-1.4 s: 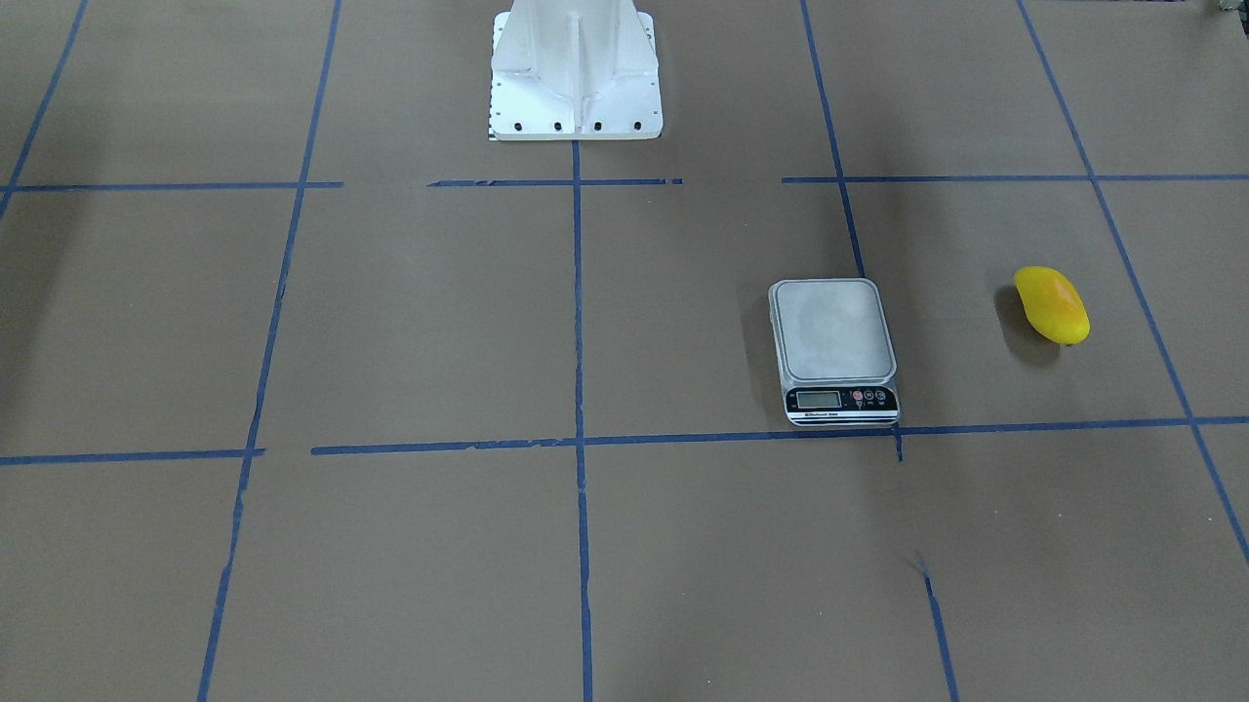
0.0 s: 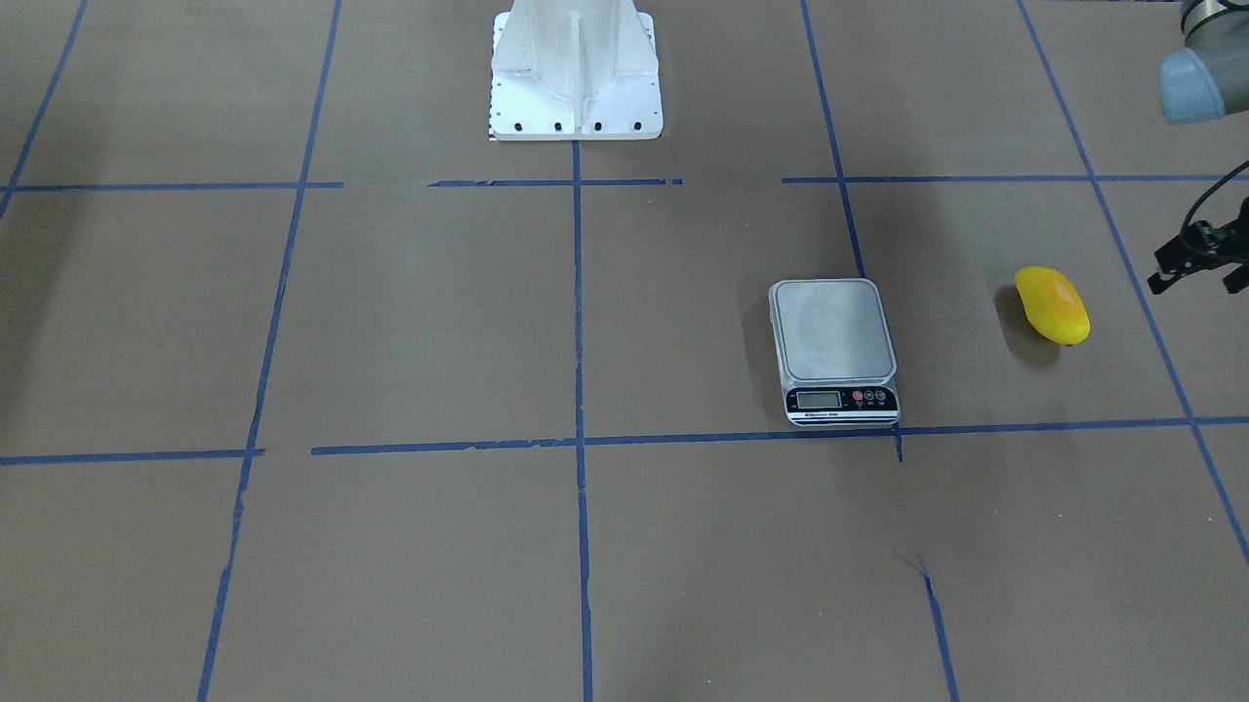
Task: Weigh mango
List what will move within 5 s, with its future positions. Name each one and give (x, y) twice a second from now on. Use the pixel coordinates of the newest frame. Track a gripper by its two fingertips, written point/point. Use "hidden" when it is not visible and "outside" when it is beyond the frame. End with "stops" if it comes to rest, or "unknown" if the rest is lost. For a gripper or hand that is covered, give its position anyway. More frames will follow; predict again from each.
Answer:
yellow mango: (1052, 304) (1052, 304) (1049, 300) (1046, 296) (1043, 291) (980, 301) (910, 313) (849, 324) stops
robot's left gripper: (1223, 287)/(1153, 287) (1136, 303)/(1073, 306) (1097, 300)/(1036, 302) (1080, 302)/(1025, 304) (1059, 294)/(1019, 296) (1023, 281)/(977, 282) (910, 313)/(865, 315) (865, 322)/(823, 321) (877, 324)/(815, 323) (949, 317)/(877, 316) (1188, 298)/(1104, 291)

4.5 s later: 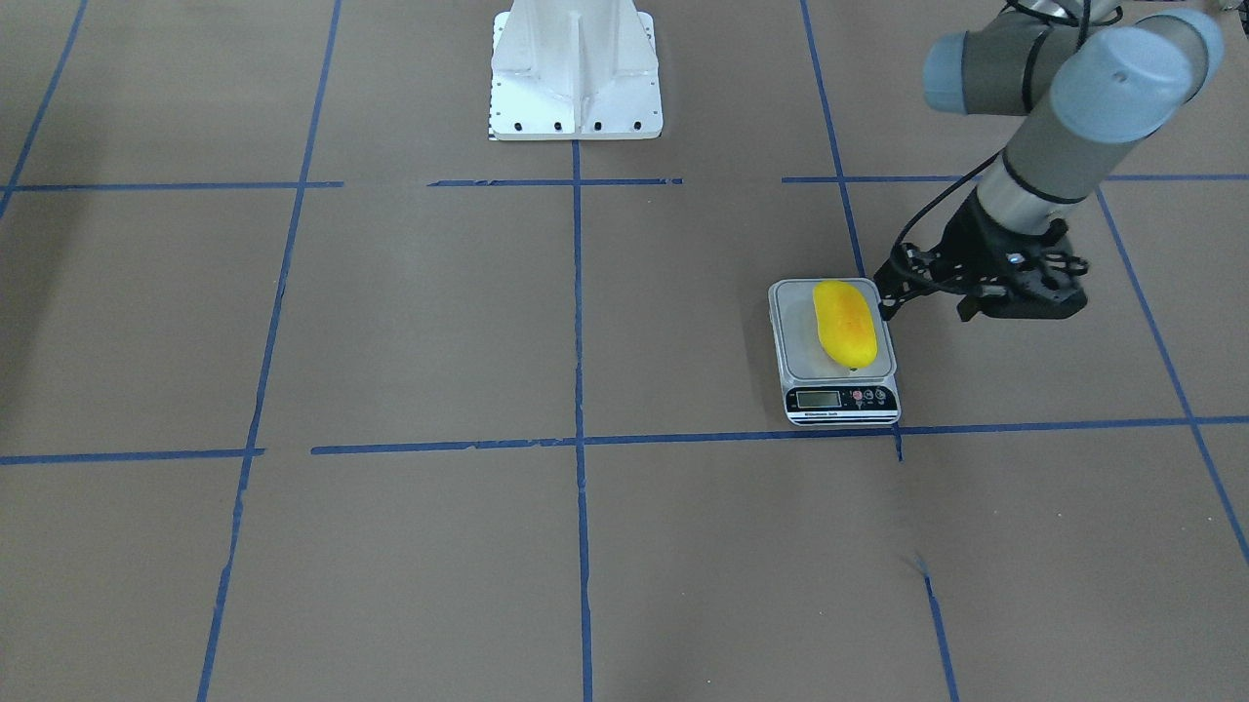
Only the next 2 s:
robot's left gripper: (961, 315)/(888, 314) (1202, 298)/(1117, 291) outside outside outside

